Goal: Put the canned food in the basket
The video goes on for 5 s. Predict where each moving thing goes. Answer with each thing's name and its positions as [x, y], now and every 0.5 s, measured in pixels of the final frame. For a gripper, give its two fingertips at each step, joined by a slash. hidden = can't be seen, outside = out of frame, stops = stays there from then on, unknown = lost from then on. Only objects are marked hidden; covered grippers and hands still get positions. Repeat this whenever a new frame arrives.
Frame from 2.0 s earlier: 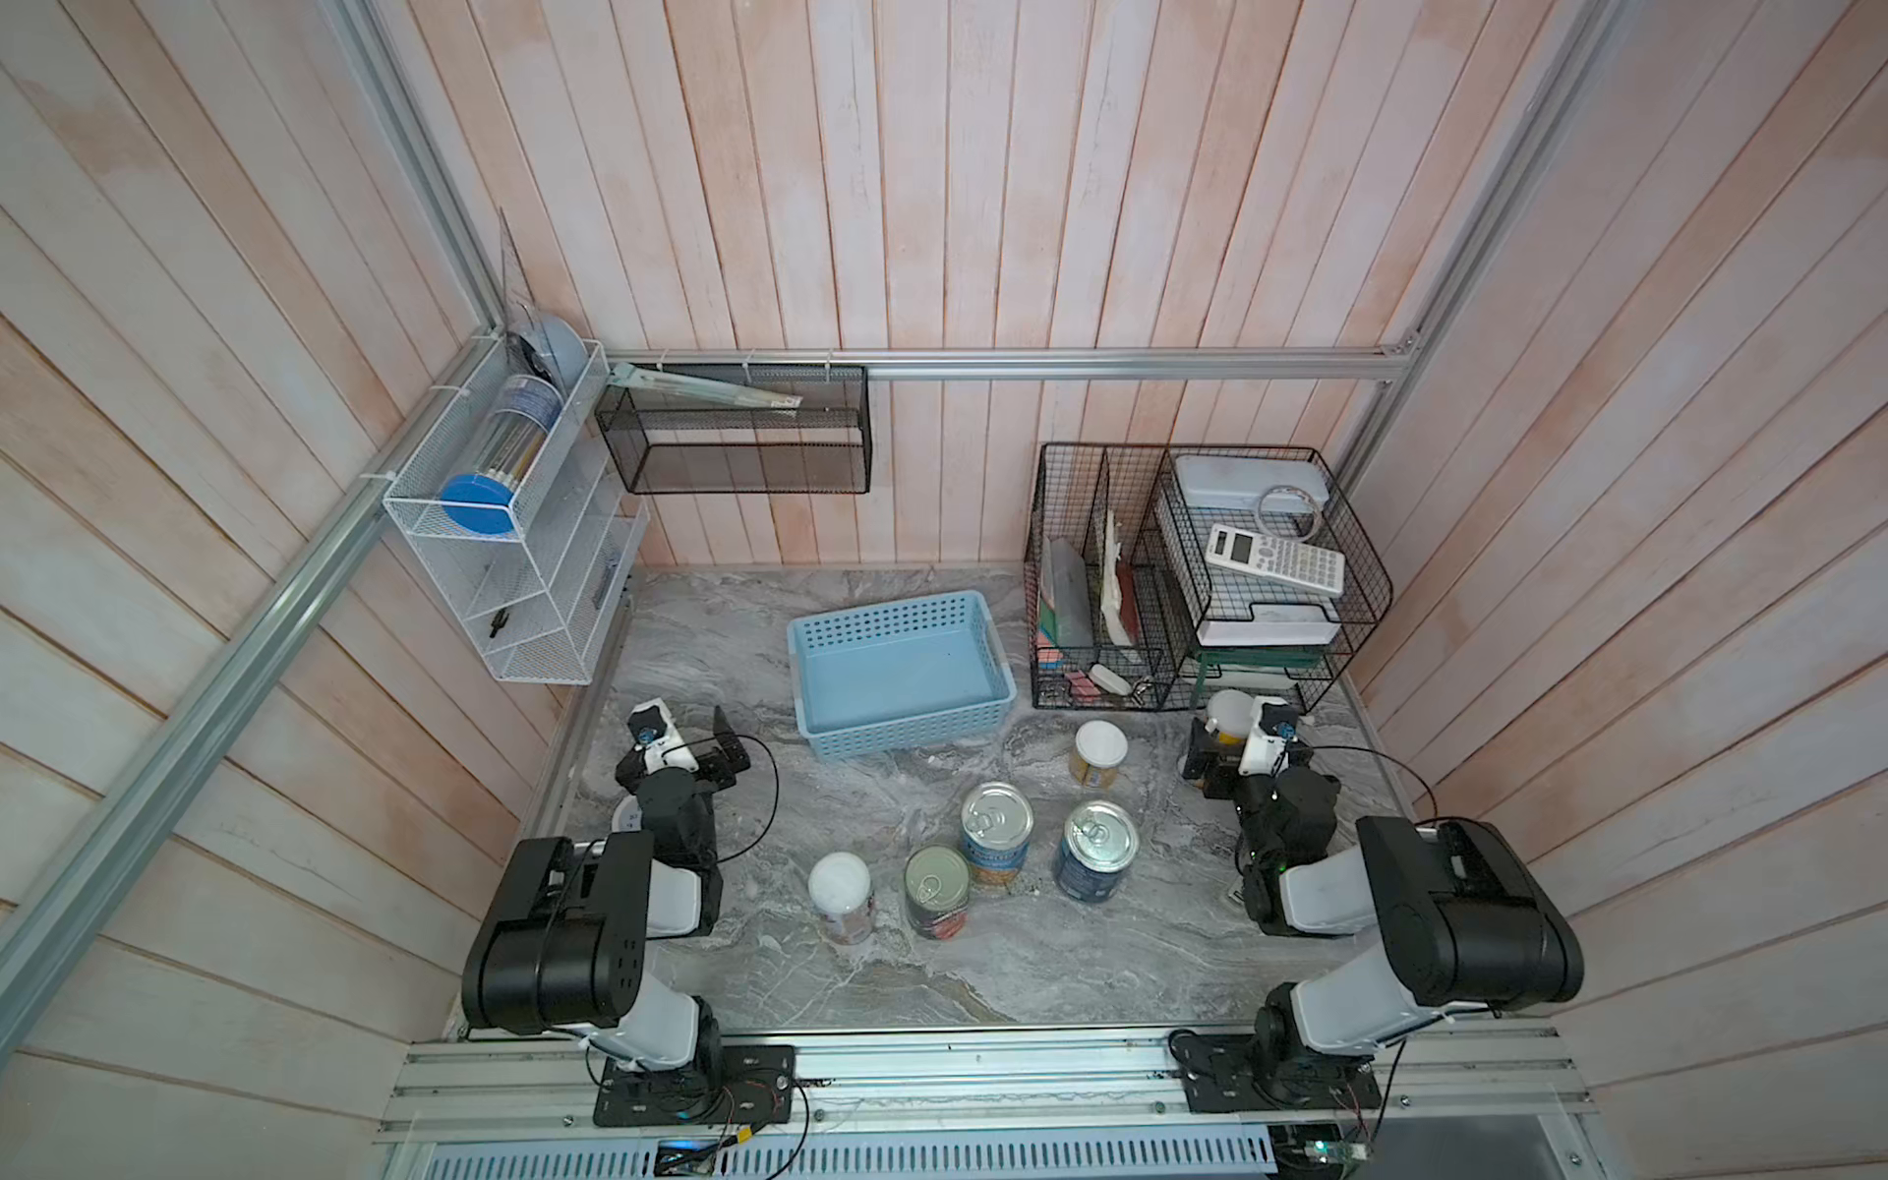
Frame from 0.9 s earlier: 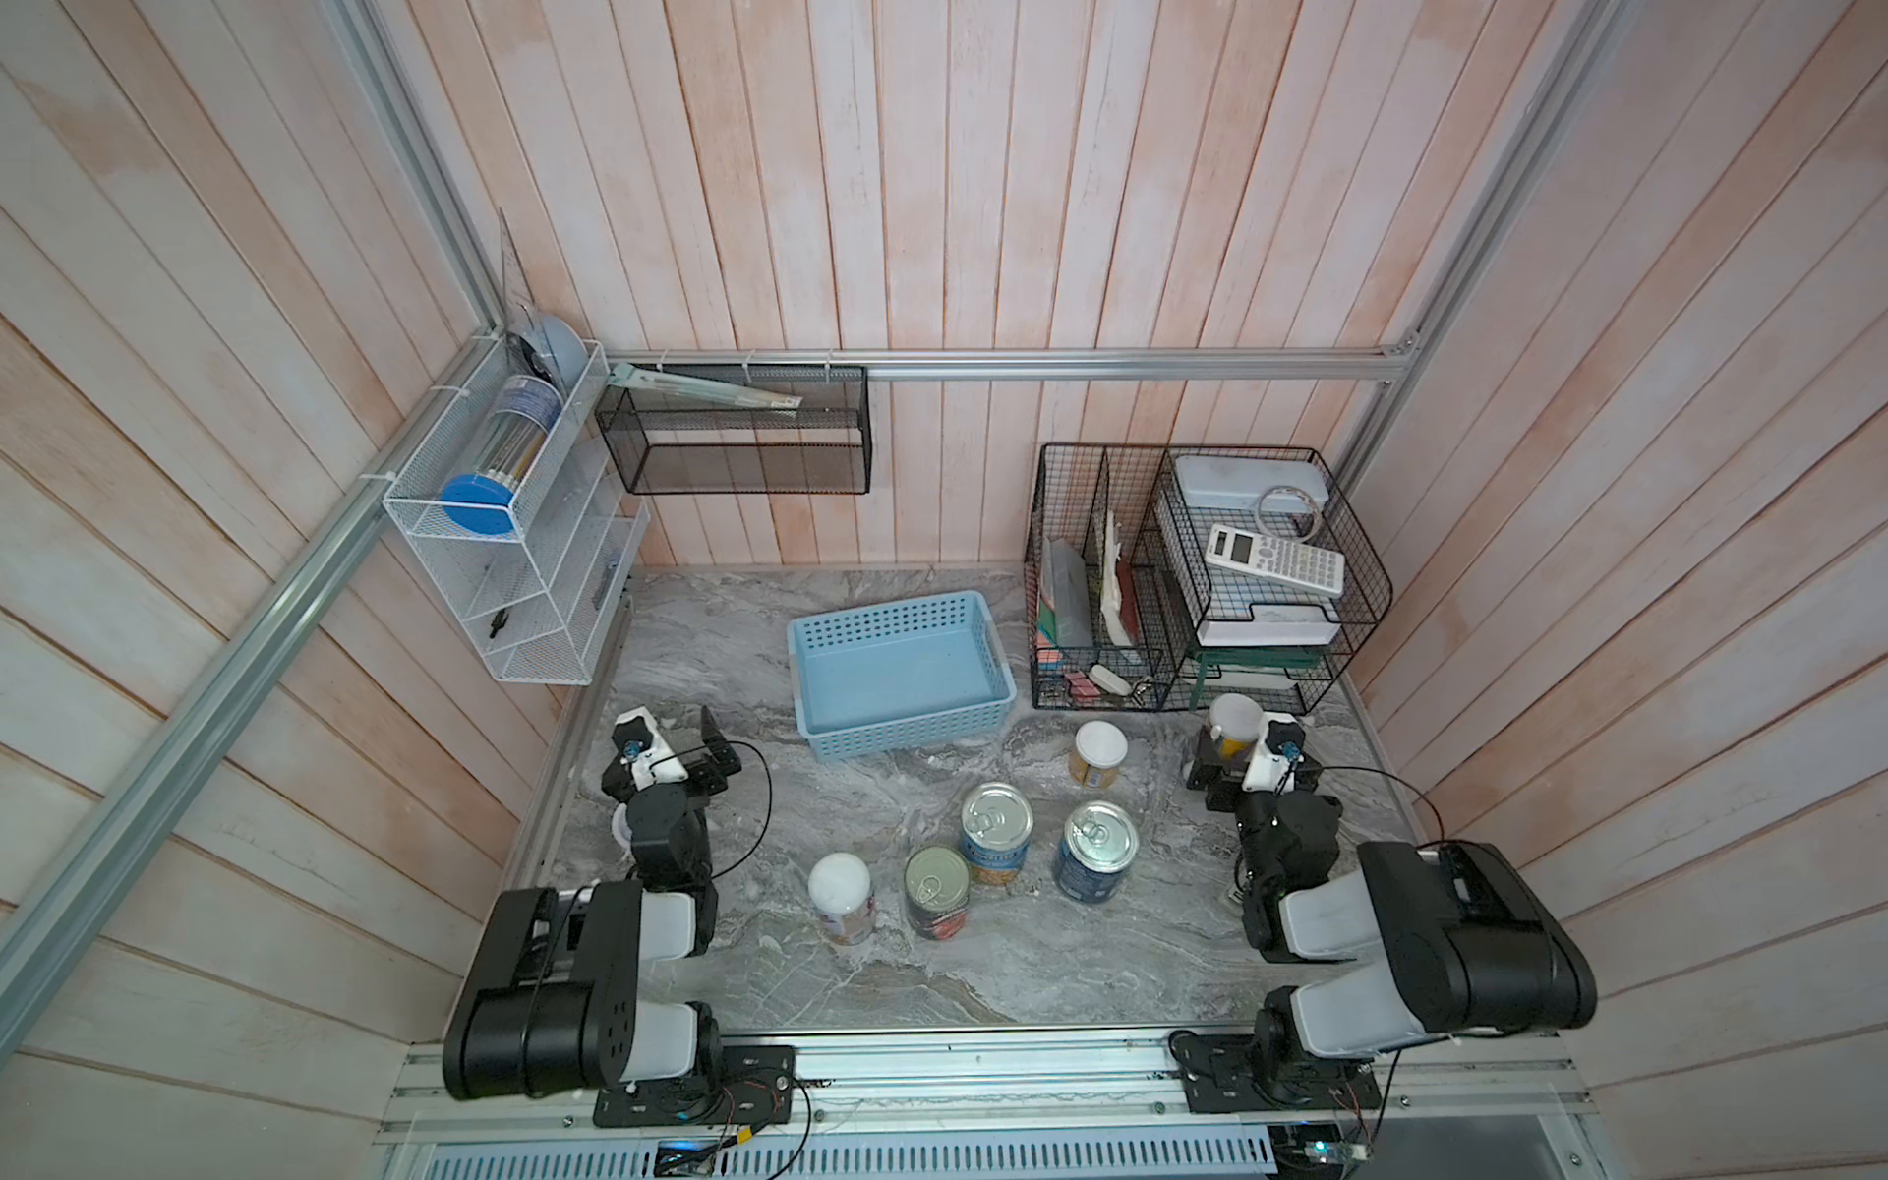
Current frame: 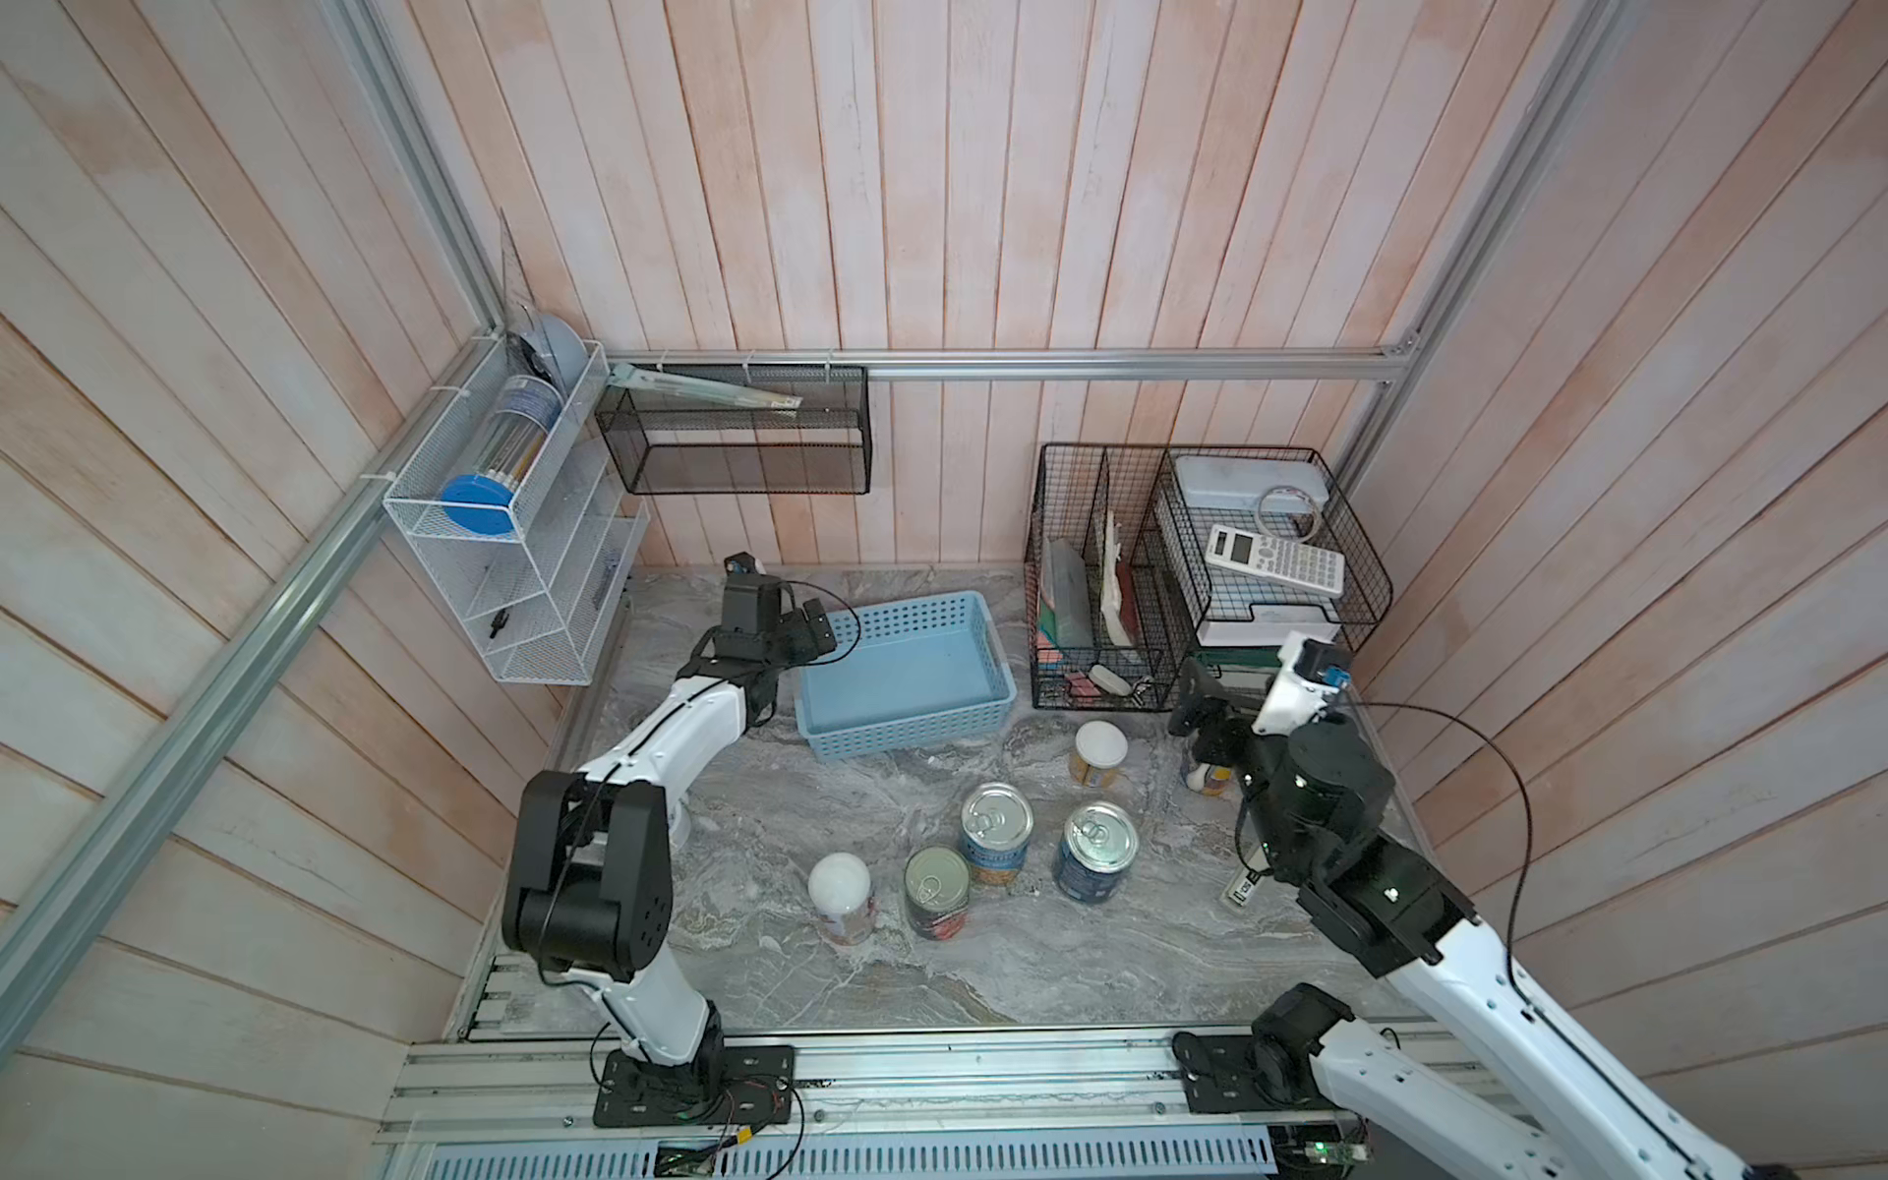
light blue plastic basket: [906, 673] [904, 673] [916, 719] [920, 742] stops
light blue and orange can: [997, 832] [997, 832] [995, 834] [994, 835] [989, 835] [990, 807] [992, 772] [987, 721] [967, 663] [969, 680] [968, 687]
robot's left gripper: [757, 637]/[821, 615] [796, 690]/[823, 683] [809, 774]/[834, 771] [810, 802]/[838, 801] [793, 791]/[850, 794] stops
robot's right gripper: [1188, 661]/[1269, 678] [1007, 661]/[1079, 646] [986, 775]/[1049, 745] [982, 856]/[1042, 818] [963, 839]/[1023, 798] [958, 835]/[1018, 795] [968, 837]/[1023, 799] [981, 679]/[1046, 648] [940, 689]/[995, 662] stops

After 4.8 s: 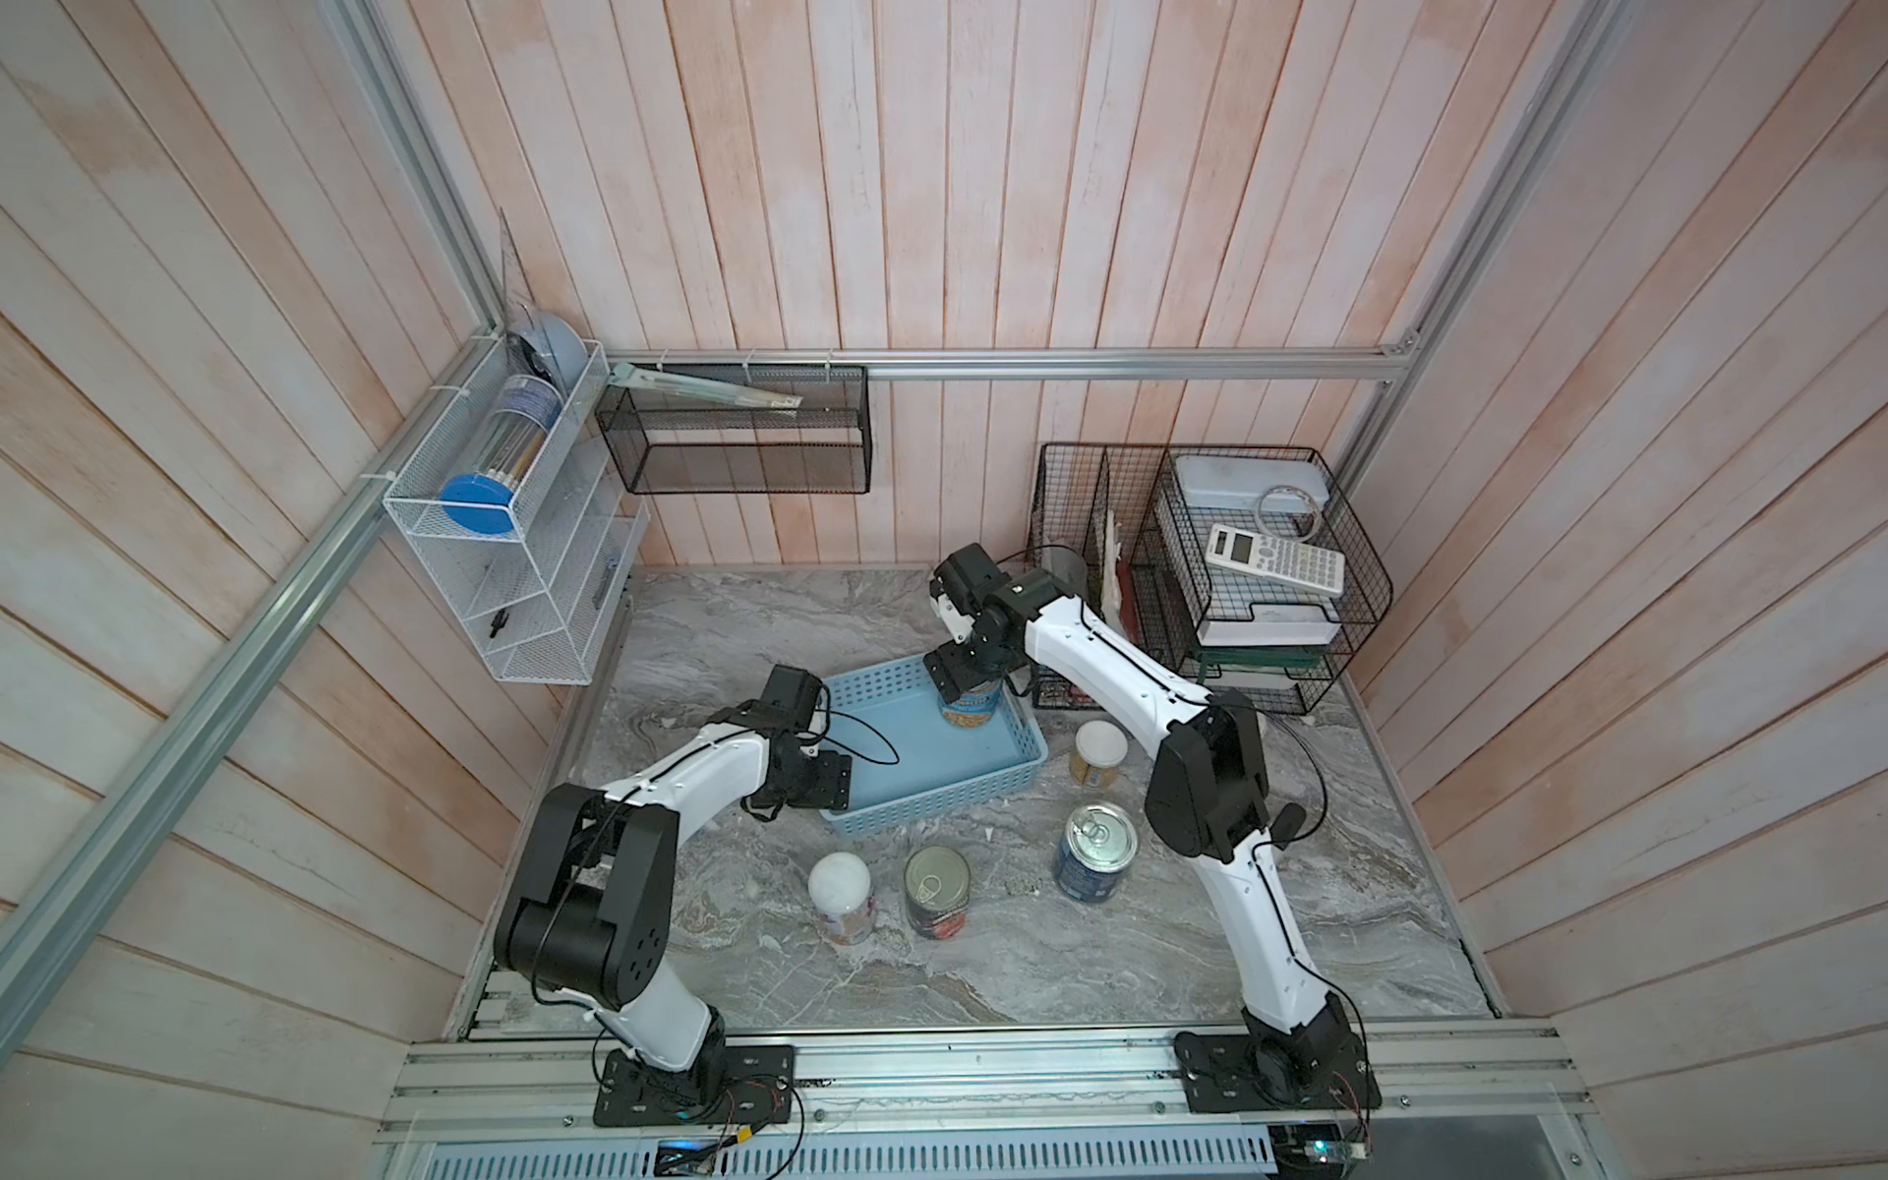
dark blue can: [1094, 853] [1094, 853] [1094, 853] [1096, 858] [1083, 831] [1034, 735] [1002, 709] [992, 725] stops
robot's left gripper: [792, 793]/[846, 794] [792, 794]/[848, 794] [792, 793]/[851, 793] [792, 793]/[852, 793] [789, 789]/[851, 789] [741, 746]/[815, 738] [761, 737]/[841, 730] [797, 794]/[877, 793] [810, 850]/[890, 852] [812, 890]/[891, 893] [823, 889]/[877, 891]
robot's right gripper: [939, 687]/[992, 661] [961, 672]/[1025, 644] [1054, 805]/[1124, 783] [1057, 854]/[1124, 834] [1064, 859]/[1131, 835] [1012, 729]/[1078, 702] [973, 715]/[1031, 688] [965, 724]/[1020, 696] [965, 750]/[1017, 723] [963, 750]/[1020, 721] [966, 727]/[1025, 699]

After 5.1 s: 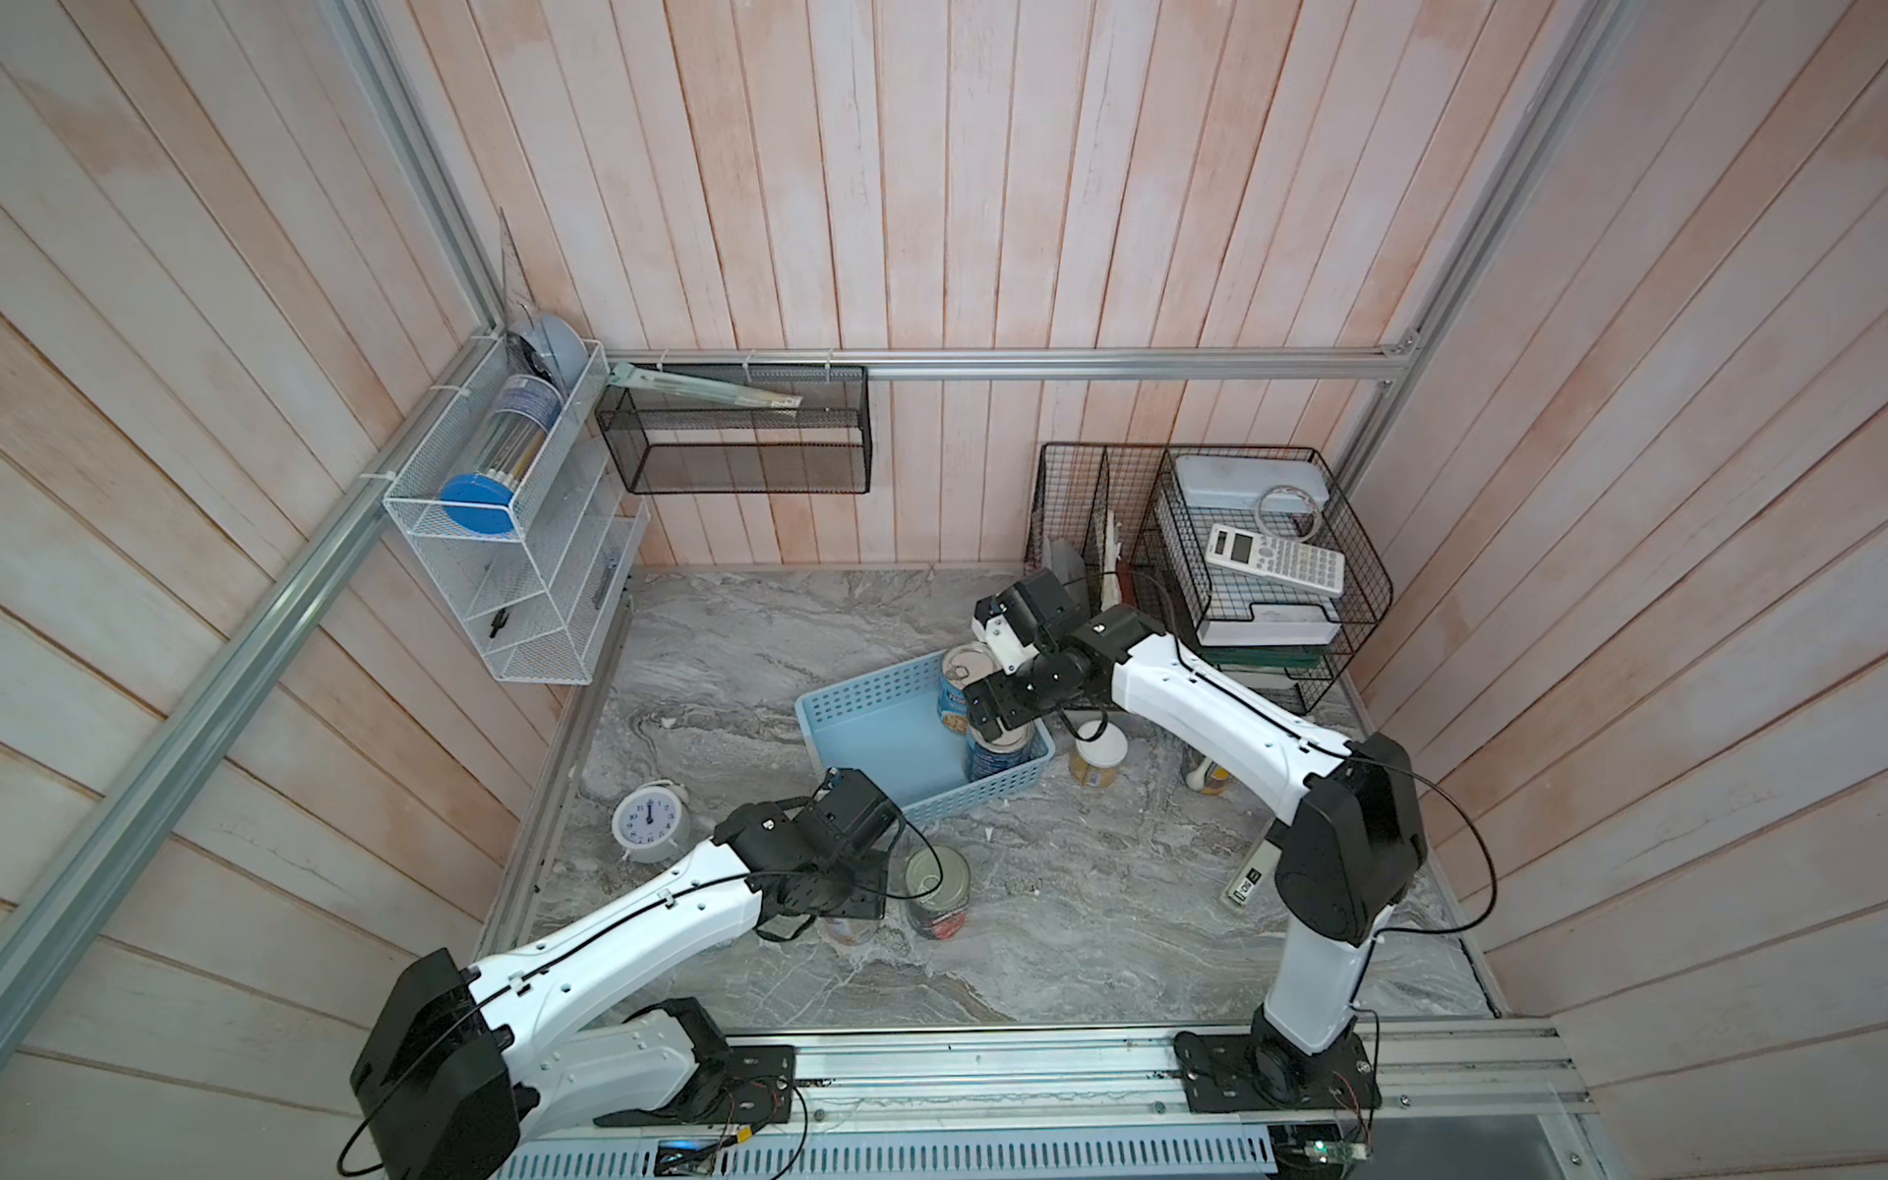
pink can with white lid: [841, 891] [864, 745] [852, 715] [838, 708] stops
red can with metal top: [938, 891] [938, 891] [938, 891] [938, 891] [938, 891] [938, 891] [938, 891] [917, 841] [876, 744] [865, 744] [864, 771]
robot's left gripper: [823, 888]/[877, 890] [840, 741]/[897, 744] [822, 699]/[871, 700] [813, 704]/[860, 704] [801, 706]/[869, 704] [788, 671]/[861, 664] [763, 724]/[840, 717] [742, 754]/[821, 744] [733, 765]/[812, 749] stops
robot's right gripper: [970, 721]/[1030, 693] [985, 740]/[1049, 711] [1000, 798]/[1066, 771] [971, 833]/[1032, 800] [940, 888]/[997, 842] [915, 905]/[970, 855] [913, 906]/[956, 861] [903, 870]/[946, 820] [856, 736]/[902, 691] [849, 753]/[890, 710] [844, 794]/[883, 752]

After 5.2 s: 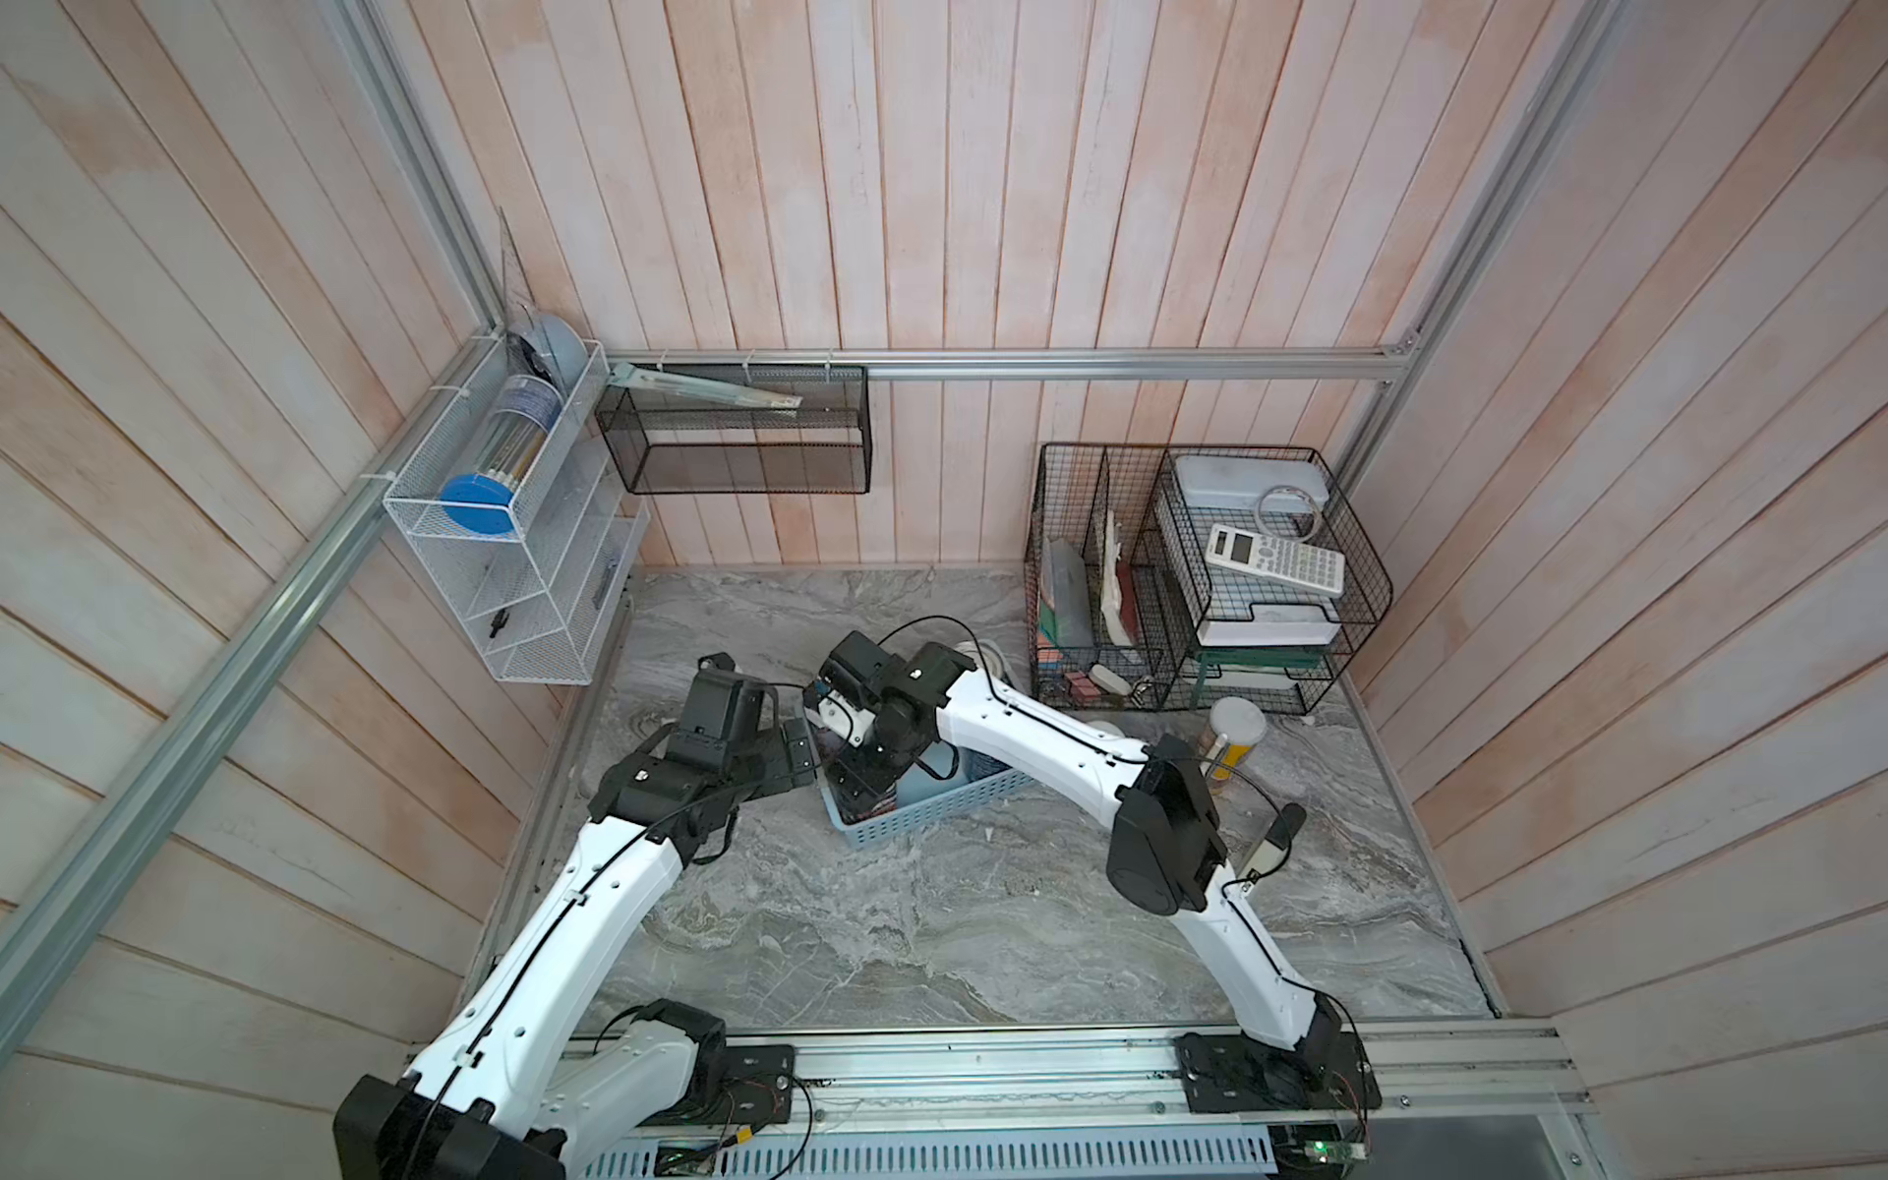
small orange can with white lid: [1097, 755] [1097, 755] [1097, 755] [1097, 755] [1097, 755] [1100, 752] [1085, 732] [992, 691] [897, 677] [903, 694] [903, 703]
robot's right gripper: [843, 803]/[881, 762] [869, 765]/[920, 720] [1083, 728]/[1152, 720] [1068, 736]/[1132, 732] [1065, 754]/[1124, 749] [1075, 762]/[1122, 756] [1084, 757]/[1135, 747] [961, 698]/[1011, 677] [868, 693]/[911, 668] [900, 713]/[941, 688] [890, 718]/[930, 696]

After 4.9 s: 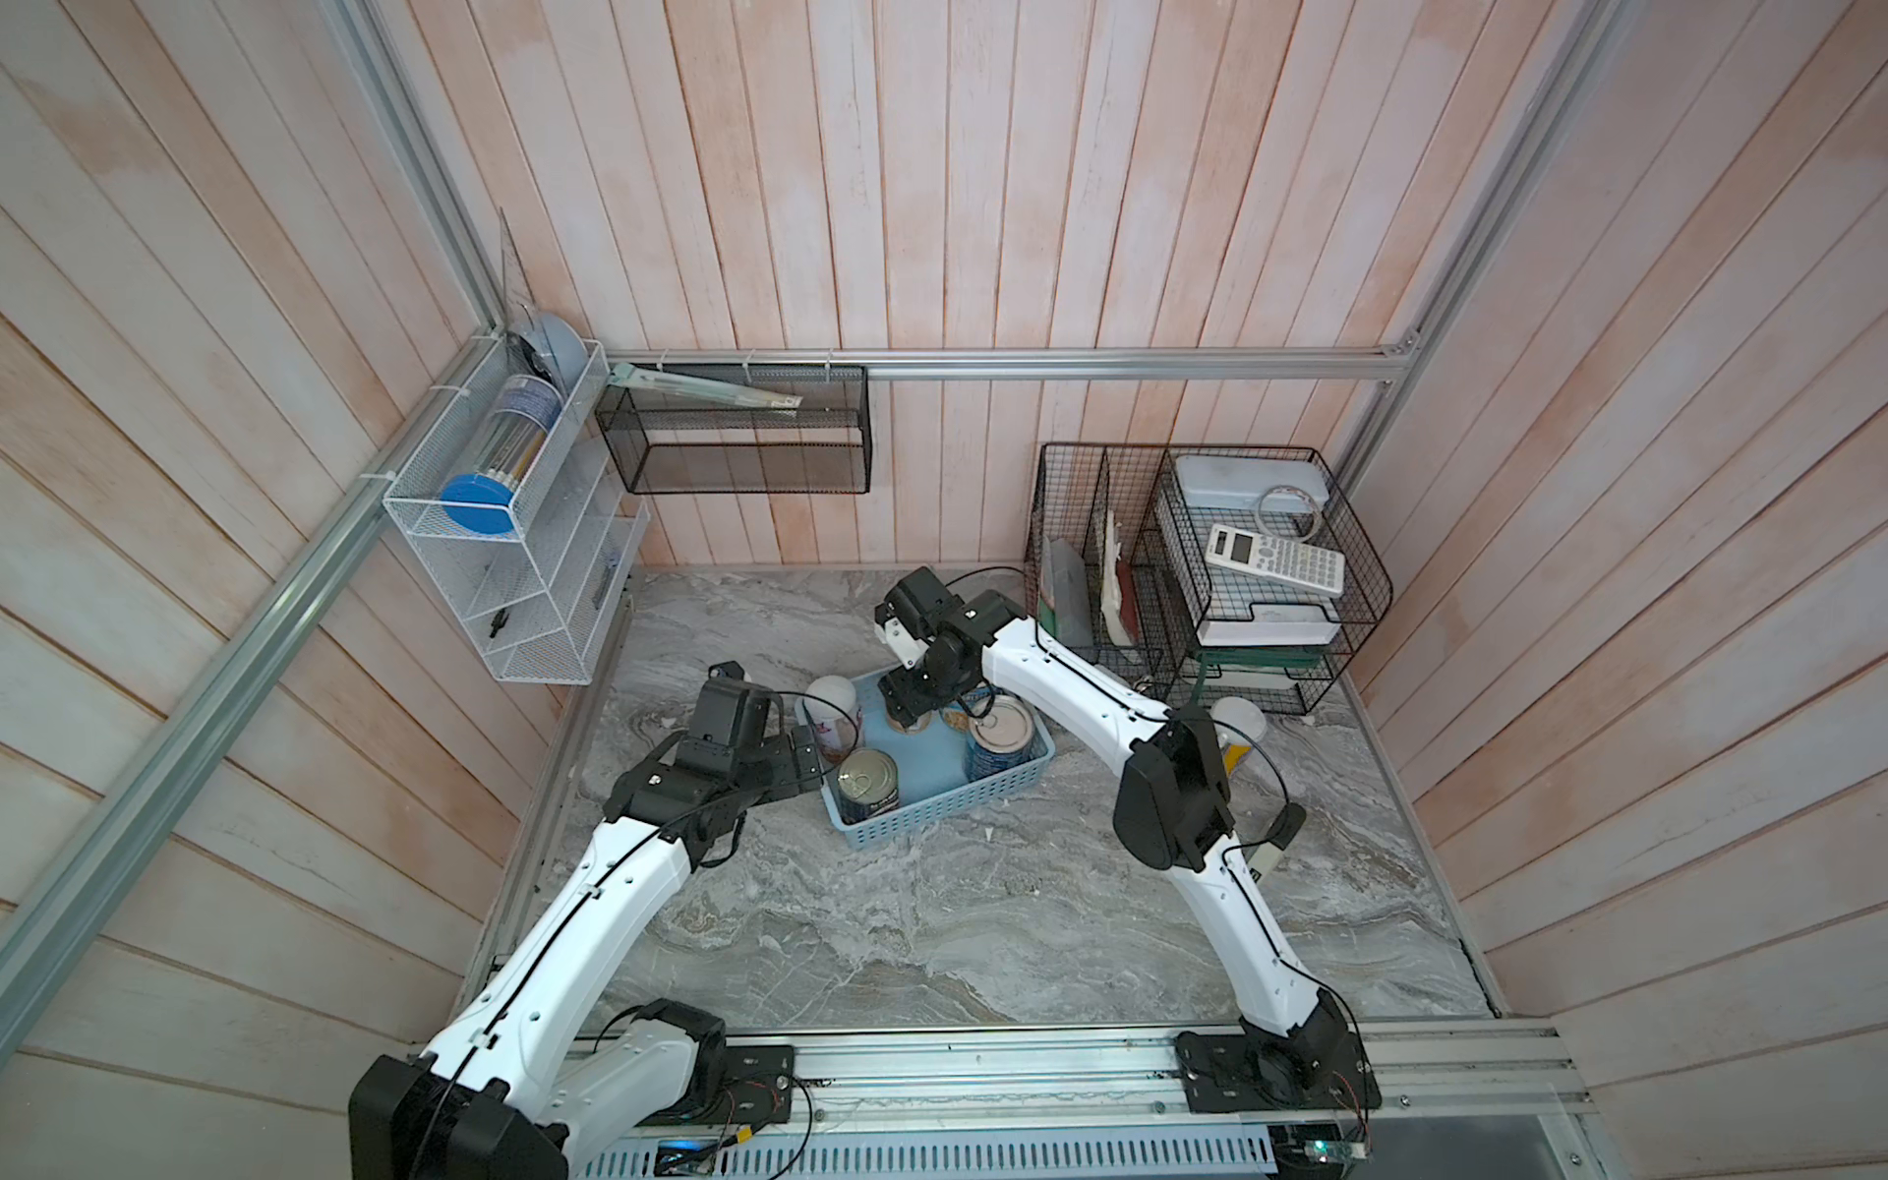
tall yellow can with white lid: [1221, 743] [1221, 743] [1221, 743] [1221, 743] [1221, 743] [1221, 743] [1221, 743] [1220, 747] [1141, 717] [968, 690] [938, 720]
robot's right gripper: [891, 714]/[931, 691] [886, 715]/[927, 692] [878, 713]/[925, 687] [900, 713]/[949, 685] [1132, 701]/[1204, 702] [1203, 717]/[1279, 732] [1200, 725]/[1269, 740] [1199, 730]/[1256, 741] [1126, 708]/[1182, 707] [949, 683]/[1001, 667] [917, 711]/[965, 690]

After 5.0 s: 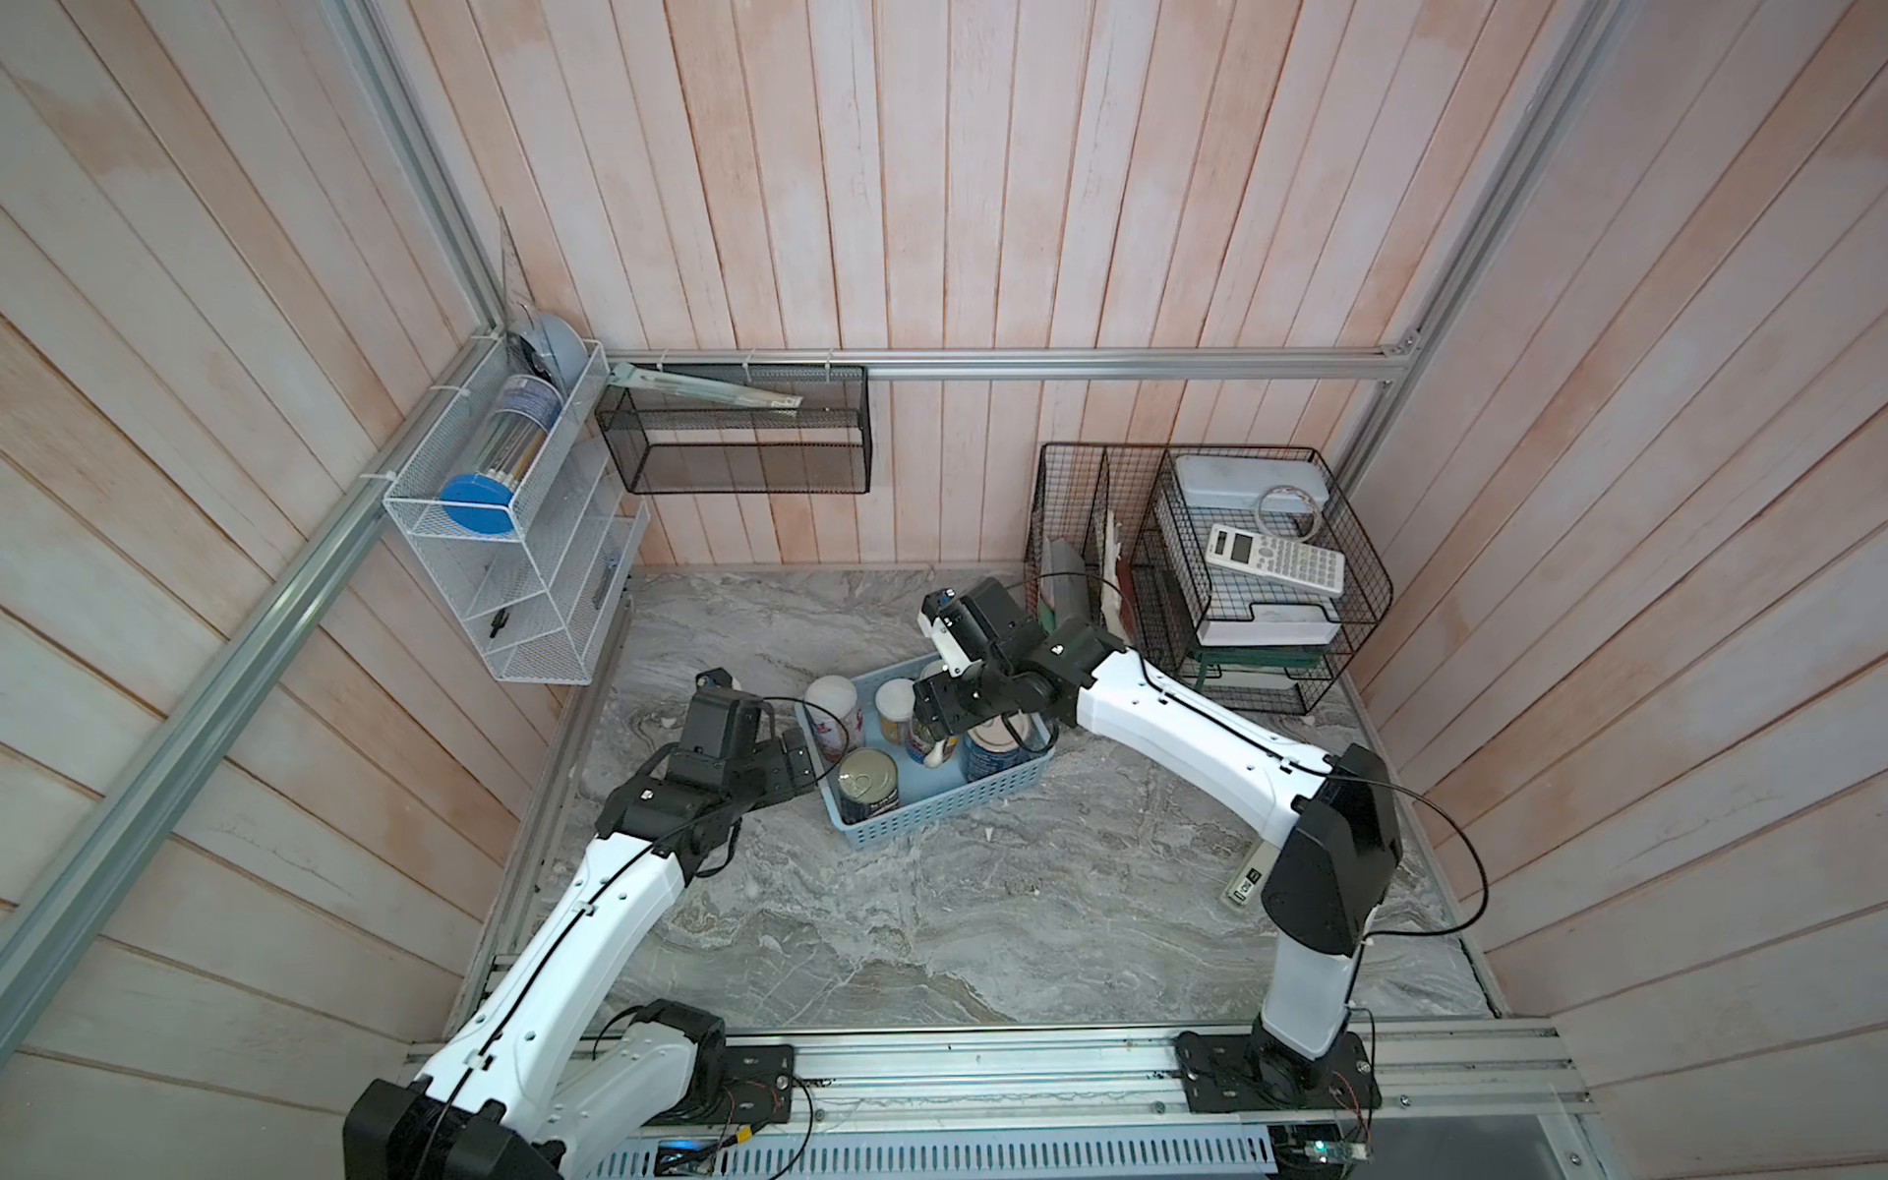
dark blue can: [997, 737] [997, 737] [997, 737] [997, 737] [997, 737] [997, 737] [996, 740] [988, 752] [971, 772] stops
red can with metal top: [867, 788] [867, 788] [867, 788] [867, 788] [867, 788] [867, 788] [865, 788] [852, 786] [830, 782] stops
tall yellow can with white lid: [938, 720] [932, 743] [932, 754] [932, 755] [932, 755] [932, 755] [931, 756] [920, 762] [898, 771] stops
robot's left gripper: [727, 776]/[803, 753] [728, 787]/[802, 759] [735, 794]/[806, 763] [736, 818]/[802, 780] [737, 814]/[801, 775] [736, 814]/[801, 775] [736, 814]/[801, 775] [737, 812]/[802, 774] [739, 812]/[803, 774] [727, 793]/[792, 754] [625, 758]/[697, 713]
robot's right gripper: [917, 711]/[965, 690] [909, 738]/[954, 713] [902, 763]/[951, 732] [950, 710]/[1011, 685] [1069, 726]/[1105, 731] [1038, 750]/[1063, 755] [1039, 747]/[1047, 749] [1031, 774]/[1037, 777] [1008, 806]/[1014, 809] [1036, 792]/[1080, 806] [1172, 705]/[1250, 716]

